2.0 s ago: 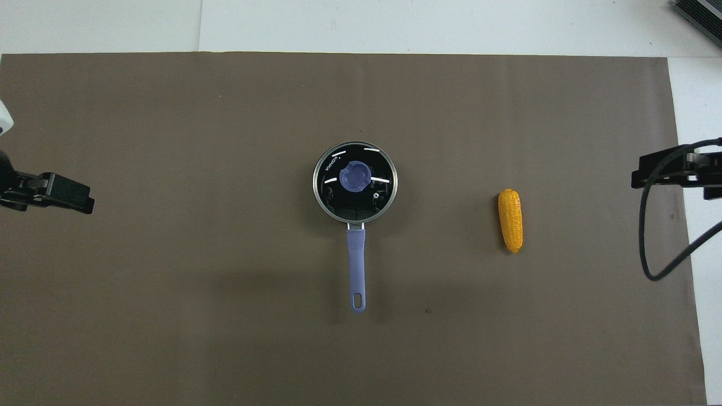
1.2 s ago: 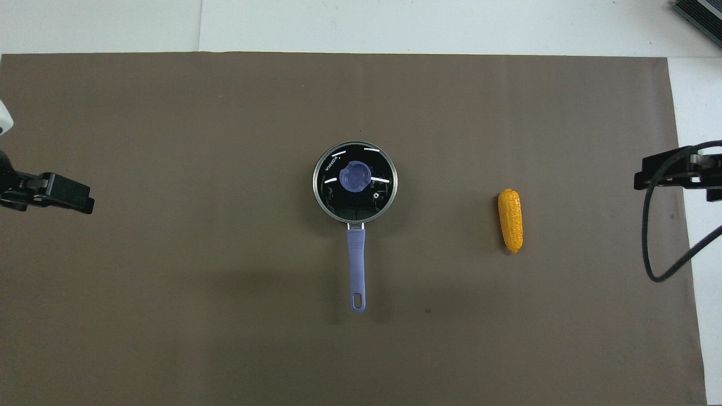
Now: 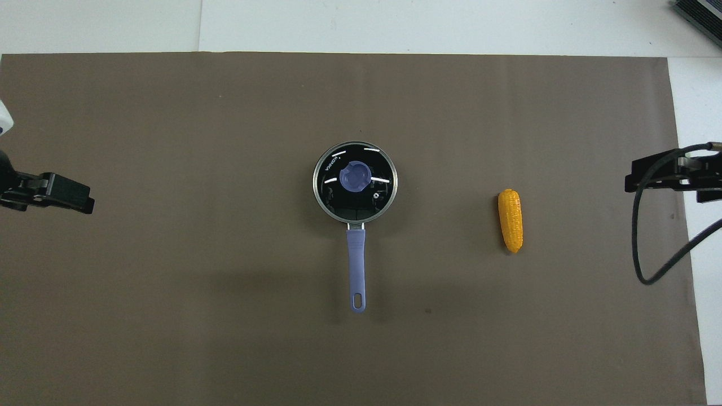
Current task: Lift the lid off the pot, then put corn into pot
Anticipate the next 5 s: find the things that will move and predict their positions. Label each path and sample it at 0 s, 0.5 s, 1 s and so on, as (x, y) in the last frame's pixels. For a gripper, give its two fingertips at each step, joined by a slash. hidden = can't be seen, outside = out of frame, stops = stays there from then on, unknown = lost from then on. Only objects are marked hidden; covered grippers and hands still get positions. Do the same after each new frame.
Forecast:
robot's left gripper: (86, 206)/(23, 204) (92, 205)/(29, 202) (135, 200)/(75, 194) (189, 193)/(132, 189) (246, 192)/(194, 191) (305, 189)/(258, 193) (341, 177)/(296, 186) (361, 166)/(317, 179) (374, 177)/(331, 189) (372, 168)/(329, 179) (372, 168)/(333, 178)
robot's right gripper: (699, 193)/(631, 184) (688, 196)/(622, 187) stops

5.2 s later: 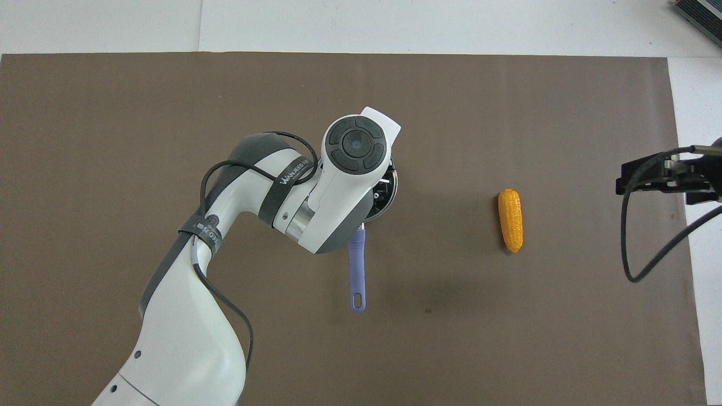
glass lid with blue knob: (355, 182) (355, 182) (355, 182) (355, 182) (355, 182) (355, 180) (348, 176) (314, 165) (239, 150) (168, 150) (127, 163)
robot's left gripper: (373, 171)/(335, 181) (370, 170)/(334, 178) (370, 170)/(335, 178) (370, 170)/(336, 177) (369, 170)/(337, 177) (366, 170)/(339, 175) (360, 164)/(340, 169) (322, 148)/(302, 153) (249, 137)/(227, 140) (172, 135)/(150, 138) (135, 152)/(114, 153)
robot's right gripper: (687, 196)/(621, 187) (687, 196)/(621, 187) (687, 196)/(621, 187) (687, 196)/(621, 187) (687, 196)/(621, 187) (687, 195)/(621, 186) (687, 187)/(622, 178) (647, 184)/(589, 176) (583, 210)/(538, 204) (545, 225)/(506, 222) (523, 220)/(491, 220)

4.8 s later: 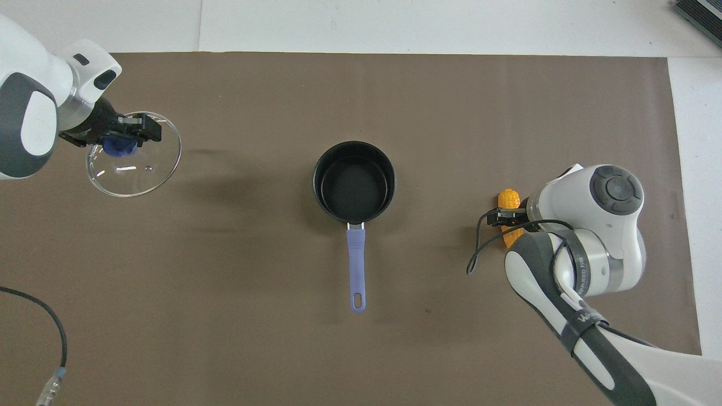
glass lid with blue knob: (133, 153) (126, 175) (129, 192) (134, 203) (131, 208) (129, 210) (127, 210) (127, 209) (129, 208) (135, 208) (135, 208)
yellow corn cob: (510, 220) (509, 218) (497, 208) (473, 192) (412, 184) (365, 183) (355, 180) (352, 182) (355, 185) stops
robot's left gripper: (142, 144)/(120, 146) (130, 168)/(110, 169) (142, 187)/(122, 188) (143, 194)/(125, 196) (139, 198)/(121, 200) (139, 199)/(116, 202) (140, 199)/(114, 202) (142, 198)/(112, 201) (144, 197)/(108, 201) (147, 196)/(106, 200) (155, 181)/(111, 183)
robot's right gripper: (527, 224)/(494, 222) (517, 220)/(492, 219) (516, 206)/(501, 206) (485, 188)/(467, 189) (422, 184)/(404, 181) (374, 177)/(358, 171) (363, 179)/(348, 172) (360, 182)/(346, 175) (364, 187)/(344, 177) (372, 184)/(338, 166) (439, 158)/(397, 131)

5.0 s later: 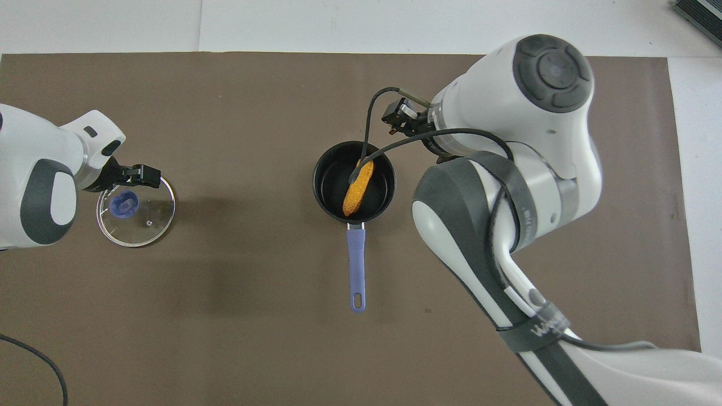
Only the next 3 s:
robot's left gripper: (155, 181)/(111, 183) (160, 171)/(113, 173) (136, 171)/(83, 172) (88, 187)/(31, 188) (75, 204)/(15, 204) (57, 213)/outside (58, 213)/outside
robot's right gripper: (442, 157)/(399, 130) (587, 157)/(535, 137) (688, 176)/(623, 164) outside/(651, 169) (716, 187)/(645, 175) (712, 198)/(642, 190) (707, 200)/(638, 192)

